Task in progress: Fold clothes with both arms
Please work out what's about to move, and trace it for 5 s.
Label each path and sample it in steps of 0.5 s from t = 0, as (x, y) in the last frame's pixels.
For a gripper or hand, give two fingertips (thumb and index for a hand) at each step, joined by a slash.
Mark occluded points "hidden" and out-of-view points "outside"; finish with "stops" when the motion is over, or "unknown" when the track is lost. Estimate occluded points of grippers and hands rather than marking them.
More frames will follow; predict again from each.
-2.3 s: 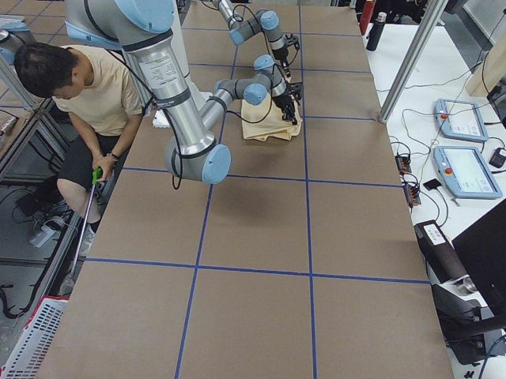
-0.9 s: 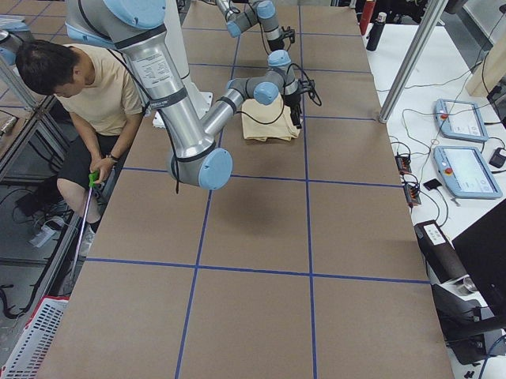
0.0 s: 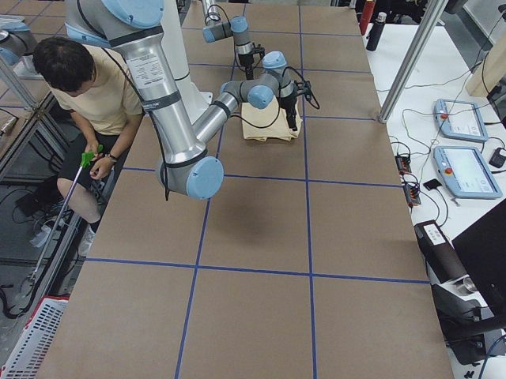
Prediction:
pale yellow garment: (270, 115) (270, 115) (270, 115) (270, 115) (277, 110) (291, 102) (305, 94) stops
green-handled reacher tool: (61, 213) (74, 218) (82, 221) stops
hand on the left: (96, 154)/(89, 158) (98, 161)/(91, 165) (100, 165)/(94, 170) stops
hand on the right: (92, 171)/(93, 178) (96, 171)/(97, 179) (93, 161)/(92, 169) (76, 136)/(73, 141) (68, 119)/(62, 122) (69, 111)/(62, 114) (69, 103)/(62, 106) (68, 106)/(59, 109) (67, 109)/(59, 112) (68, 112)/(60, 116) (70, 116)/(62, 120)
robot's left gripper: (252, 85)/(252, 89) (250, 87)/(250, 90) (250, 87)/(249, 90) (249, 88)/(249, 88) (264, 81)/(264, 81) (301, 74)/(301, 74) (334, 75)/(334, 75) (338, 64)/(336, 70) (332, 56)/(327, 66) stops
robot's right gripper: (294, 116)/(295, 131) (294, 116)/(295, 130) (294, 116)/(295, 131) (294, 116)/(295, 131) (294, 116)/(295, 131) (293, 116)/(294, 131) (293, 116)/(293, 130) (294, 109)/(293, 123) (298, 98)/(293, 110) (293, 102)/(290, 110) (291, 104)/(288, 110)

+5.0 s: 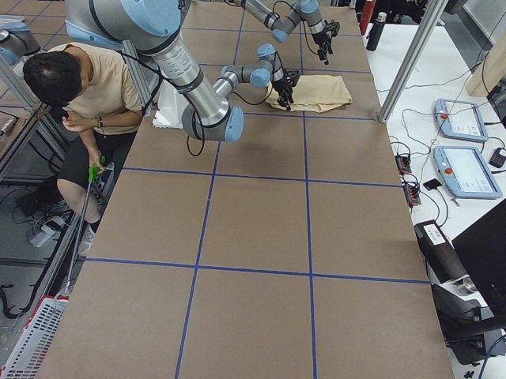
pale yellow garment: (308, 93) (308, 93) (305, 96) (302, 100) (294, 104) (287, 108) stops
hand on the right: (70, 116)/(62, 120) (70, 108)/(62, 111) (69, 108)/(61, 111) (68, 108)/(61, 111) (72, 105)/(66, 108) (75, 102)/(70, 104) (77, 100)/(72, 103) (78, 101)/(73, 103) (79, 101)/(74, 103) (84, 116)/(80, 120) (92, 142)/(90, 147)
robot's right gripper: (291, 104)/(288, 110) (288, 105)/(286, 110) (287, 109)/(287, 109) (276, 118)/(276, 118) (259, 122)/(259, 122) (261, 118)/(259, 124) (275, 105)/(272, 116) (286, 111)/(284, 119) (286, 116)/(284, 123) (286, 119)/(285, 125) (289, 129)/(290, 134)

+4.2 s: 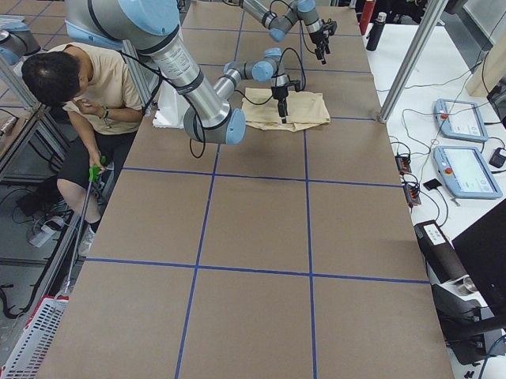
green-handled reacher tool: (82, 223) (79, 224) (76, 224) (73, 226) (69, 230) (68, 232) (72, 231) (75, 229) stops
hand on the left: (103, 167)/(96, 172) (98, 168)/(91, 173) (94, 169)/(86, 174) (90, 170)/(82, 175) (88, 171)/(79, 177) (88, 173)/(78, 179) (90, 174)/(81, 179) (92, 176)/(84, 180) stops
hand on the right: (79, 101)/(74, 103) (87, 127)/(84, 131) (95, 152)/(94, 158) (100, 171)/(101, 178) stops
robot's left gripper: (328, 55)/(324, 65) (328, 56)/(324, 65) (328, 56)/(324, 65) (328, 55)/(324, 65) (316, 55)/(312, 63) (280, 64)/(277, 68) (261, 80)/(259, 85) (254, 87)/(253, 90) (251, 89)/(250, 92) stops
robot's right gripper: (285, 117)/(284, 124) (287, 120)/(287, 126) (287, 136)/(288, 141) (283, 121)/(284, 128) (272, 101)/(272, 113) (265, 106)/(265, 120) stops

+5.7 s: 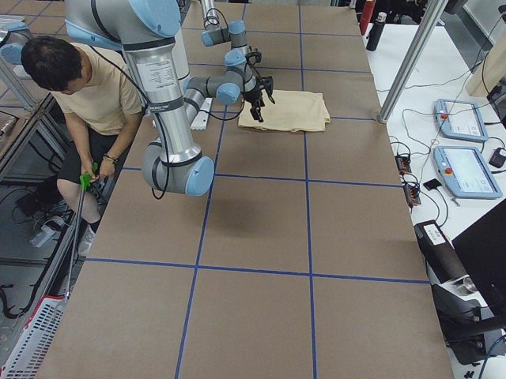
robot's right gripper: (263, 108)/(262, 122) (263, 108)/(261, 122) (264, 110)/(261, 124) (261, 111)/(254, 123) (257, 112)/(250, 124) (255, 114)/(249, 125) (255, 115)/(249, 125) (255, 115)/(250, 124) (253, 117)/(252, 120) (252, 118)/(252, 118) (251, 114)/(251, 114)

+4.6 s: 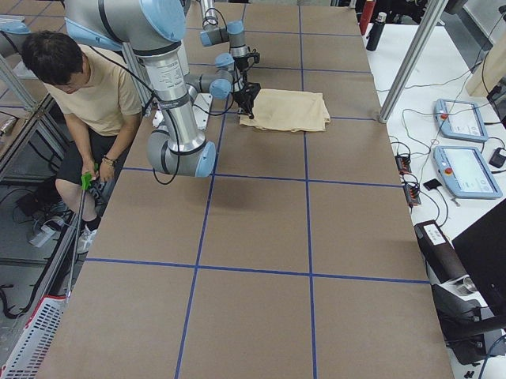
pale yellow garment: (284, 111) (278, 109) (271, 108) (264, 107) (258, 106) (255, 106) (255, 106) (255, 105) (255, 104) (257, 106) (260, 108)
robot's left gripper: (246, 93)/(246, 93) (245, 91)/(245, 91) (234, 80)/(234, 80) (222, 77)/(222, 77) (222, 79)/(222, 79) (222, 79)/(222, 79) (222, 79)/(222, 79) (222, 79)/(222, 79) (222, 78)/(222, 79) (222, 73)/(222, 73) (244, 73)/(244, 73)
robot's right gripper: (252, 118)/(252, 118) (250, 113)/(250, 113) (235, 106)/(235, 106) (230, 110)/(230, 110) (235, 113)/(234, 116) (238, 112)/(234, 124) (237, 120)/(234, 129) (237, 125)/(236, 127) (238, 120)/(238, 121) (236, 109)/(236, 109) (255, 109)/(255, 109)

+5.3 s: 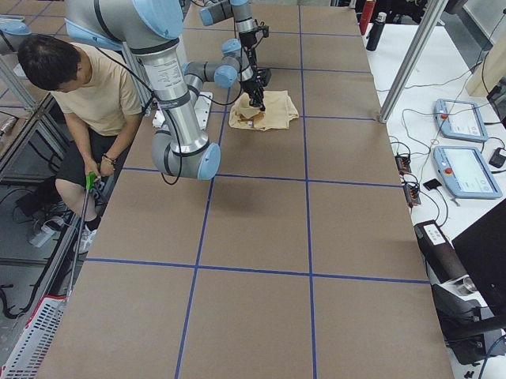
pale yellow garment: (262, 109) (267, 109) (273, 108) (275, 108) (275, 108) (275, 107) (275, 107) (275, 107) (280, 108) (286, 110) (290, 111)
robot's left gripper: (262, 73)/(262, 73) (287, 74)/(287, 74) (298, 78)/(297, 82) (304, 65)/(300, 73) stops
robot's right gripper: (267, 111)/(267, 111) (282, 114)/(282, 114) (291, 110)/(289, 115) (285, 92)/(281, 103) (266, 100)/(262, 109) (258, 100)/(255, 107) (251, 102)/(248, 108) (252, 104)/(250, 108) (266, 107)/(265, 109) (295, 108)/(295, 108) (311, 102)/(311, 102)

